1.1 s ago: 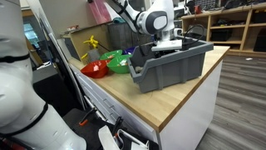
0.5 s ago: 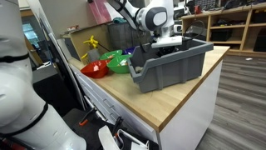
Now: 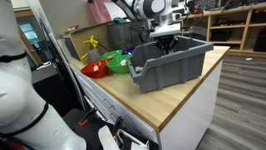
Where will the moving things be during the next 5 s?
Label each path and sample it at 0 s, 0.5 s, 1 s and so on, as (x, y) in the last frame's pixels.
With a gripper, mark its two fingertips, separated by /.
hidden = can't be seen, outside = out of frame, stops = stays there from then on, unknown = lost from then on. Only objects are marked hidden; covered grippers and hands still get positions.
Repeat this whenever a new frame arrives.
small tan plush toy: hidden hidden hidden hidden hidden (170, 54) (162, 50) (155, 46) (148, 29) (147, 25) (150, 35)
gripper: (168, 55)/(168, 55) (166, 49)/(166, 50) (176, 52)/(168, 54) (176, 59)/(162, 60) (174, 58)/(167, 58) (172, 54)/(170, 54) (164, 50)/(161, 50) (157, 47)/(154, 47) (148, 27)/(145, 27) (150, 25)/(148, 25) (150, 36)/(148, 36)

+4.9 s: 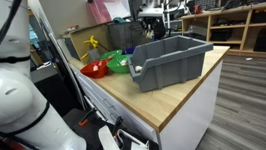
gray plastic bin: (169, 63) (169, 63) (169, 63) (169, 63) (171, 64) (172, 67) (171, 69) stops
small tan plush toy: (150, 34) (153, 42) hidden hidden hidden hidden hidden hidden hidden hidden hidden
gripper: (150, 35)/(148, 35) (154, 45)/(152, 45) (159, 46)/(151, 46) (158, 44)/(146, 44) (155, 48)/(142, 46) (149, 49)/(136, 45) (146, 49)/(133, 45) (150, 37)/(137, 34) (151, 16)/(136, 15) (150, 16)/(135, 18) (142, 32)/(130, 32)

